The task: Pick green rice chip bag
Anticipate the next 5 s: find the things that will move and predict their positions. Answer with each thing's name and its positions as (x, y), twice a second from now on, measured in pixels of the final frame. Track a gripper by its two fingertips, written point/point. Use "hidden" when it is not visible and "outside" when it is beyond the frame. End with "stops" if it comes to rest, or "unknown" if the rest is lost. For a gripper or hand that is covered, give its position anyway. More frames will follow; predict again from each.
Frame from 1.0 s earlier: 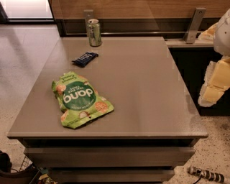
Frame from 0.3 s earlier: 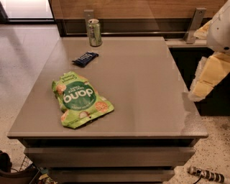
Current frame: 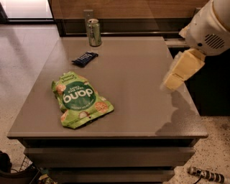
robot gripper: (165, 89)/(180, 33) (125, 80)/(153, 34) (96, 77)/(127, 34) (91, 80)/(122, 38) (77, 87)/(109, 45) (64, 93)/(98, 54) (54, 100)/(90, 65) (57, 107)/(93, 76) (62, 108)/(91, 81) (68, 104)/(85, 87) (70, 102)/(82, 89)

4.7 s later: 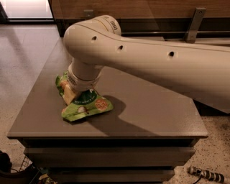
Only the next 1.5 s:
green rice chip bag: (82, 96) (82, 96) (84, 89) (86, 79)
robot gripper: (70, 102)/(83, 89) (70, 102)/(82, 88) (73, 95)/(85, 82) (78, 85)/(88, 73)

